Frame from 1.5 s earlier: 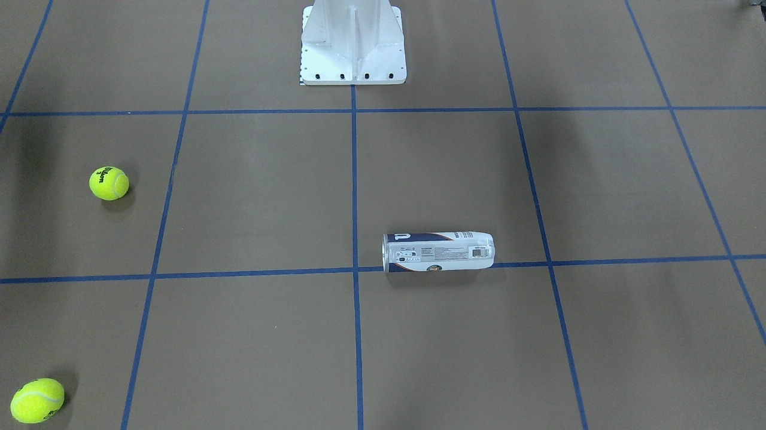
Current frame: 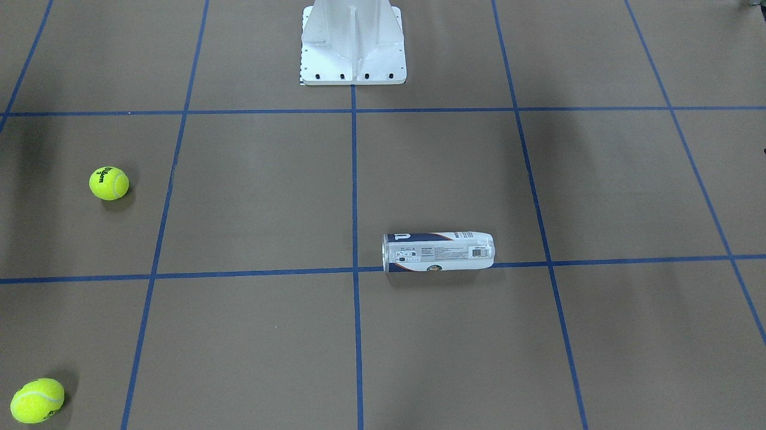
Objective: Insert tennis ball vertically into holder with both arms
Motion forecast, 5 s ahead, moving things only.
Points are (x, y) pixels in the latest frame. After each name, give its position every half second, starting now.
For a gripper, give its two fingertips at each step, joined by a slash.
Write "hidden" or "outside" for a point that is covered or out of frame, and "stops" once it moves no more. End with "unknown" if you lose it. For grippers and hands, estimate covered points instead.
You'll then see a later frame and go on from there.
robot's left gripper: outside outside/(765, 158) outside/(740, 167) (709, 209)/(664, 185) (560, 222)/(527, 184) (438, 230)/(417, 189) (387, 250)/(377, 208) (381, 253)/(379, 213) (386, 258)/(385, 219) (394, 266)/(393, 227) (390, 264)/(388, 226)

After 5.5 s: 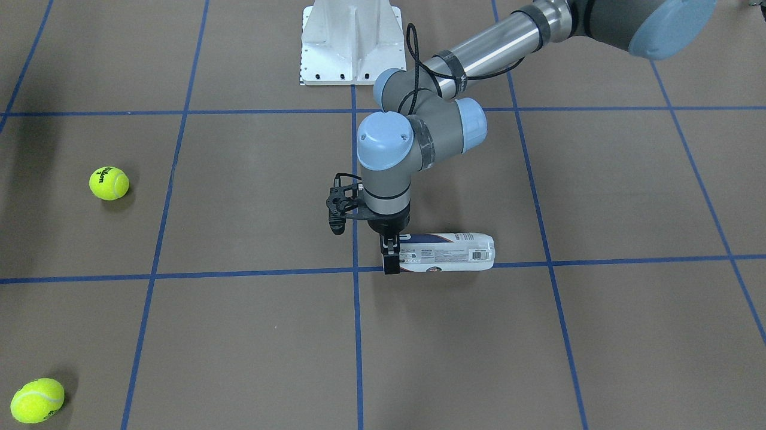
tennis ball can: (438, 252) (438, 252) (437, 252) (417, 249) (396, 246) (377, 243) (364, 222) (352, 201) (344, 186) stops
robot's left gripper: (392, 270)/(390, 234) (391, 275)/(389, 239) (391, 276)/(389, 242) (386, 275)/(384, 245) (360, 274)/(355, 243) (332, 245)/(313, 211) (330, 211)/(306, 176) (341, 194)/(317, 159) (344, 189)/(321, 154) stops
robot's right gripper: outside outside outside outside outside outside (35, 192)/outside (76, 185)/(29, 195) (110, 177)/(64, 187) (125, 173)/(80, 182) (128, 174)/(83, 182)

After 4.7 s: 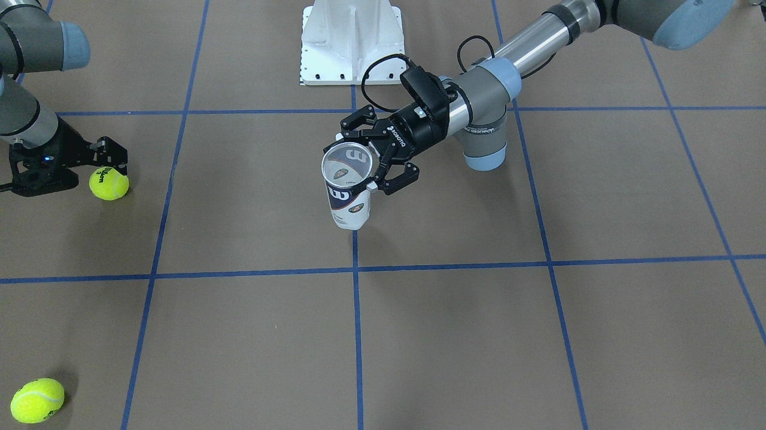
yellow tennis ball with black logo: (109, 183) (109, 183) (111, 183) (115, 184) (118, 185) (148, 178) (197, 166) (247, 156) (297, 150) (339, 145) (342, 145)
robot's right gripper: (125, 172)/(81, 181) (130, 174)/(85, 182) (134, 175)/(90, 183) (133, 178)/(91, 186) (134, 183)/(102, 188) (173, 194)/(141, 197) (220, 179)/(186, 181) (268, 148)/(231, 152) (334, 140)/(296, 142) (361, 145)/(323, 146) (363, 145)/(326, 146)

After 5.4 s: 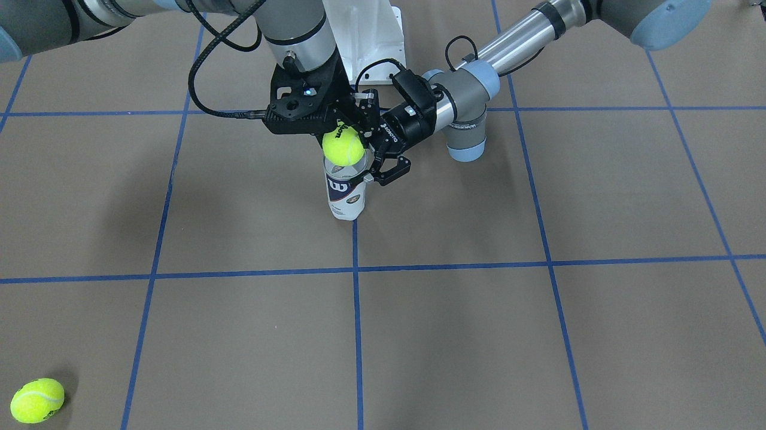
robot's right gripper: (364, 144)/(327, 145) (365, 144)/(328, 145) (367, 142)/(326, 144) (370, 141)/(319, 142) (368, 140)/(318, 142) (347, 150)/(295, 151) (320, 166)/(269, 164) (193, 250)/(138, 246) (82, 361)/(29, 353) (43, 412)/outside (60, 411)/(7, 400)

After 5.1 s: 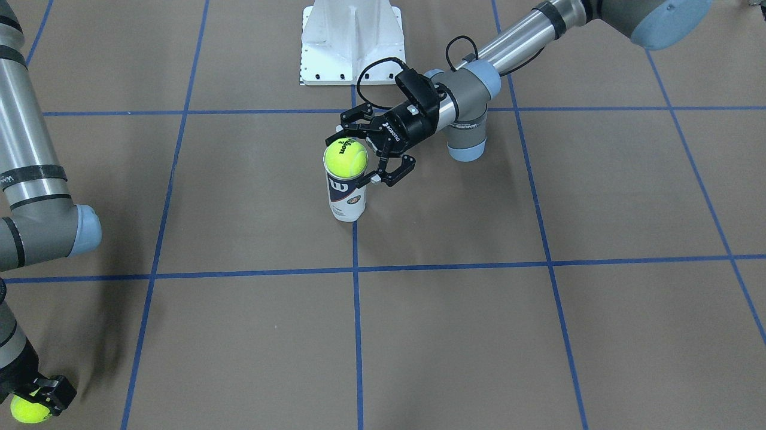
yellow tennis ball with black logo: (346, 158) (346, 158) (346, 158) (346, 157) (345, 157) (345, 157) (344, 156) (344, 155) (345, 171) (346, 190) (347, 202)
yellow tennis ball: (36, 401) (34, 404) (32, 407) (97, 335) (180, 244) (264, 152) (301, 128) (324, 126) (332, 131) (336, 138) (340, 150)
robot's right gripper: (60, 410)/(7, 400) (63, 408)/(16, 398) (60, 408)/(21, 400) (84, 394)/(44, 385) (184, 227)/(148, 220) (291, 141)/(255, 138) (329, 124)/(293, 123) (354, 133)/(317, 132) (361, 141)/(325, 140) (361, 143)/(325, 141) (360, 147)/(324, 145)

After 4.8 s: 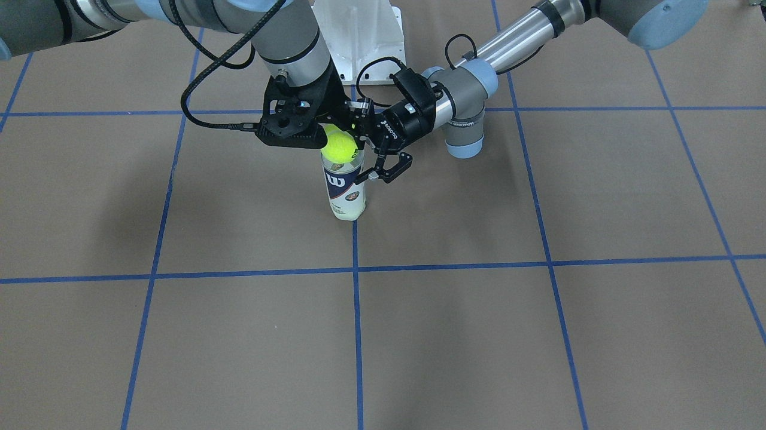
yellow tennis ball: (339, 142) (342, 164) (345, 178) stops
robot's left gripper: (353, 180)/(327, 143) (353, 180)/(327, 144) (354, 181)/(327, 144) (353, 178)/(327, 141) (400, 158)/(372, 121) (489, 171)/(453, 135) (572, 250)/(525, 230) (645, 302)/(586, 289) (704, 263)/(658, 264) outside/(735, 238) outside
robot's right gripper: (360, 146)/(324, 143) (360, 148)/(324, 146) (367, 145)/(317, 142) (365, 143)/(314, 141) (323, 159)/(272, 154) (213, 194)/(160, 189) (90, 224)/(30, 222) (19, 249)/outside outside outside outside

